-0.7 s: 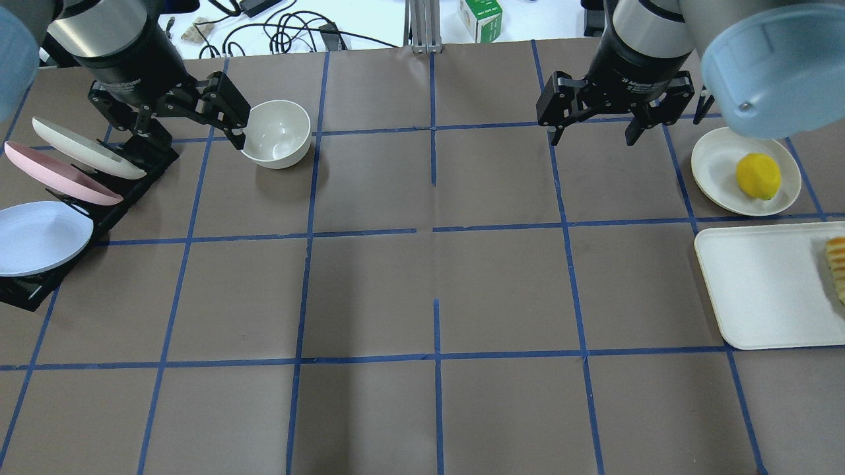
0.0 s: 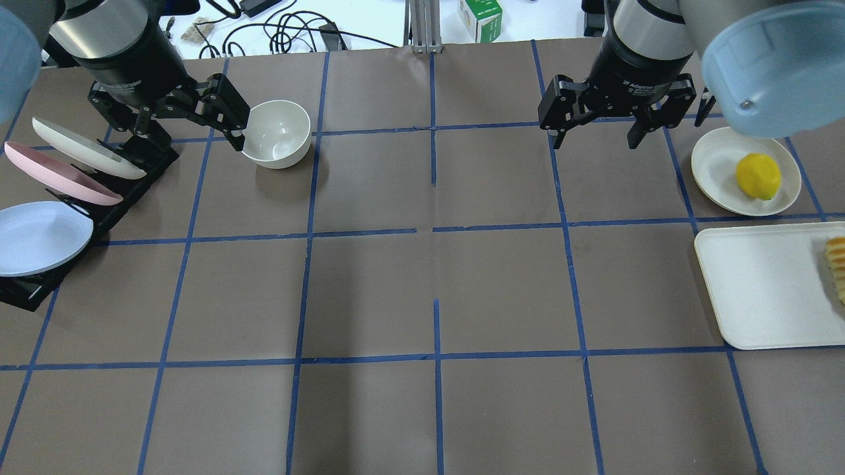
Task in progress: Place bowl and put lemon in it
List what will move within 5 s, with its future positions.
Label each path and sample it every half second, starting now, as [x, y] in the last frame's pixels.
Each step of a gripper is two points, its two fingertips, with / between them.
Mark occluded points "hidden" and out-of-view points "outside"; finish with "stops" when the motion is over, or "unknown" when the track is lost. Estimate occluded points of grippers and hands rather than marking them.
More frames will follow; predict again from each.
white bowl: [275, 135] [275, 135] [275, 135] [277, 135] [281, 136] [309, 131] [379, 170] [418, 196] [426, 205] stops
yellow lemon: [758, 175] [758, 175] [758, 175] [758, 175] [758, 175] [763, 176] [778, 162] [735, 140] [641, 134] [527, 147] [455, 177]
robot's left gripper: [172, 146]/[239, 144] [186, 120]/[244, 118] [222, 113]/[266, 113] [228, 137]/[266, 135] [247, 145]/[259, 144] [273, 141]/[273, 141] [360, 182]/[360, 182] [389, 209]/[389, 209] [379, 203]/[393, 201] [268, 143]/[323, 142] [183, 121]/[246, 123]
robot's right gripper: [557, 142]/[627, 143] [621, 135]/[690, 133] [723, 139]/[784, 133] [738, 155]/[787, 148] [734, 174]/[777, 166] [744, 183]/[775, 175] [761, 170]/[791, 164] [728, 142]/[763, 137] [614, 135]/[650, 133] [510, 143]/[544, 147] [417, 185]/[449, 186]

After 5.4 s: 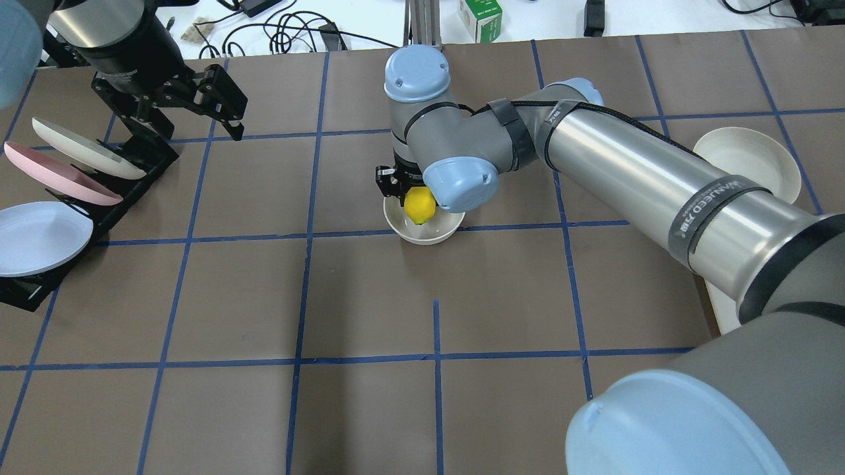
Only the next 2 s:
robot's right gripper: [405, 201]/[436, 201] [397, 198]/[445, 197] [459, 167]/[520, 165] [543, 161]/[615, 159] [551, 159]/[624, 157]

